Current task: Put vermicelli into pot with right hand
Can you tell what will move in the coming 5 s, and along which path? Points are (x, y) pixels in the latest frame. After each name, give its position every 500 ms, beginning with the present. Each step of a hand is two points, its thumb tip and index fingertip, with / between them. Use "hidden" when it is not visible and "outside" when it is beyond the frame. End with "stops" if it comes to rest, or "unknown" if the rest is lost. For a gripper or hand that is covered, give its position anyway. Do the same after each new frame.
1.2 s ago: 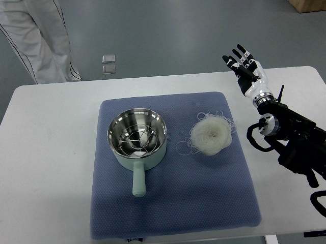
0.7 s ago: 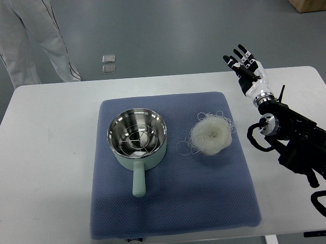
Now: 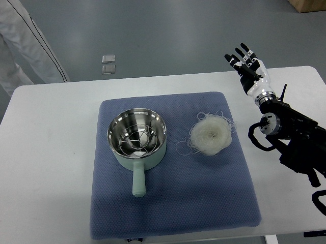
white vermicelli bundle: (211, 135) (211, 135) (211, 135) (211, 135) (211, 135) (211, 135) (211, 138) (210, 139) (208, 126) (199, 98) (166, 84)
right robot hand: (234, 65)/(226, 56) (235, 59)/(227, 51) (213, 65)/(208, 38) (207, 87)/(195, 53) (220, 113)/(196, 89) (232, 139)/(196, 125) (230, 148)/(197, 132) (222, 148)/(197, 136) (216, 133)/(198, 123) (207, 104)/(188, 92) (175, 89)/(155, 76)

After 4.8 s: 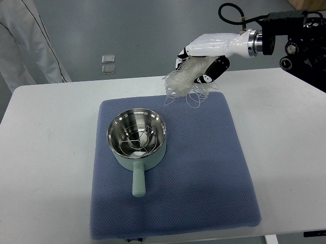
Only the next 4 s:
white vermicelli bundle: (188, 76) (132, 97) (130, 121) (132, 130) (134, 135) stops
right robot hand: (196, 81)/(177, 68) (143, 101)/(121, 88) (138, 124)/(118, 112) (141, 131)/(120, 119) (143, 130)/(120, 119) (153, 107)/(136, 90) (177, 60)/(175, 34) (216, 62)/(223, 48) (219, 63)/(224, 47)

